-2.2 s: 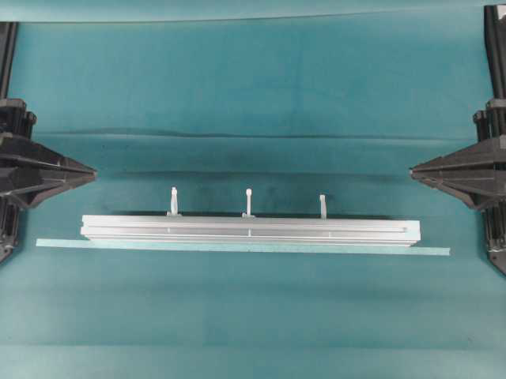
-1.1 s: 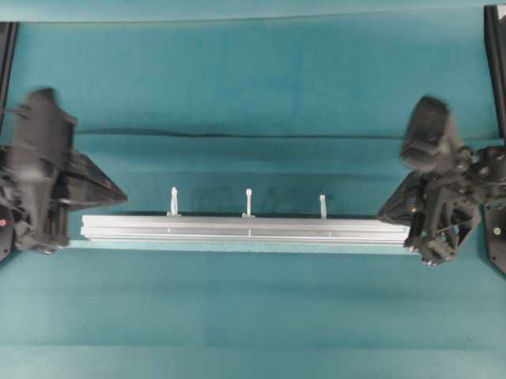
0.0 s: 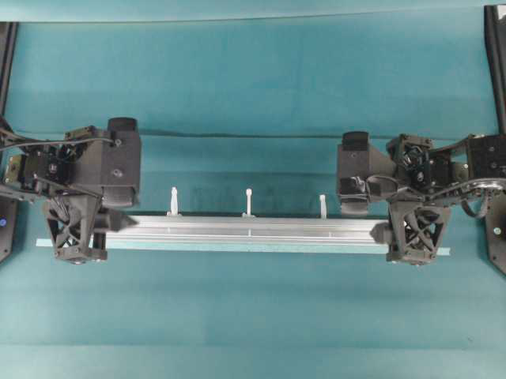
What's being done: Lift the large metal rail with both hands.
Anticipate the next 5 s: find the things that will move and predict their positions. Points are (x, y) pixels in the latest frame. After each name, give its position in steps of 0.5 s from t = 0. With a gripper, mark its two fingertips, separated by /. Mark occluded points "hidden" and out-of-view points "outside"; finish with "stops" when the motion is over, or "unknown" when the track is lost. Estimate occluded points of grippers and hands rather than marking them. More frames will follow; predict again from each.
large silver metal rail: (251, 231) (251, 231) (251, 231) (251, 231) (251, 231) (251, 231) (251, 231) (249, 227) (246, 218) (244, 209) (248, 196)
left gripper: (138, 223)/(138, 206) (139, 245)/(139, 191) (142, 251)/(143, 201) (148, 251)/(149, 205) (151, 250)/(151, 207) (150, 251)/(150, 208) (151, 247)/(150, 213) (148, 237)/(148, 216) (141, 230)/(140, 208) (132, 221)/(132, 198) (119, 207)/(119, 180)
right gripper: (369, 233)/(370, 216) (365, 238)/(367, 189) (358, 243)/(359, 195) (353, 251)/(354, 206) (353, 257)/(353, 214) (355, 257)/(356, 215) (354, 252)/(354, 218) (353, 240)/(353, 219) (355, 231)/(355, 209) (360, 222)/(361, 198) (383, 214)/(384, 186)

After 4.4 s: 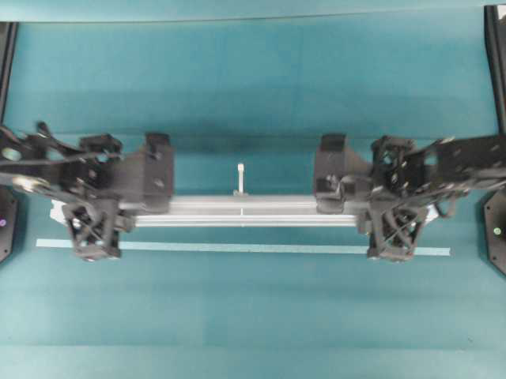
large silver metal rail: (244, 211) (247, 198) (251, 186) (250, 167) (250, 154) (253, 158) (257, 175) (259, 196) (258, 205) (253, 218) (252, 224)
left gripper: (134, 223)/(134, 201) (121, 209)/(121, 183) (108, 195)/(108, 165) (92, 181)/(90, 144) (82, 168)/(80, 128) (89, 170)/(88, 131) (106, 182)/(106, 150) (129, 203)/(131, 176) (143, 212)/(145, 189) (148, 225)/(149, 204) (152, 231)/(153, 210)
right gripper: (357, 223)/(357, 201) (379, 215)/(380, 188) (402, 207)/(403, 175) (417, 193)/(419, 156) (427, 184)/(430, 141) (426, 190)/(429, 149) (413, 203)/(415, 169) (391, 217)/(393, 190) (373, 224)/(375, 199) (360, 234)/(361, 212) (356, 237)/(357, 215)

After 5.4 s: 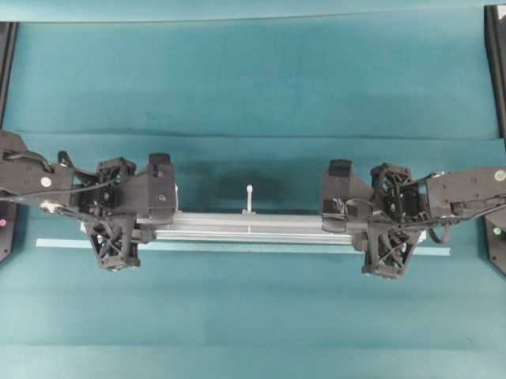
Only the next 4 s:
left gripper: (155, 235)/(156, 216) (155, 236)/(156, 217) (155, 237)/(156, 217) (155, 237)/(156, 217) (155, 238)/(156, 217) (153, 241)/(154, 208) (150, 245)/(153, 198) (137, 232)/(139, 182) (129, 223)/(131, 172)
right gripper: (353, 240)/(354, 219) (350, 242)/(352, 221) (349, 243)/(351, 223) (349, 243)/(351, 223) (349, 244)/(351, 222) (351, 243)/(354, 210) (354, 241)/(358, 195) (386, 219)/(390, 170) (405, 205)/(410, 155)

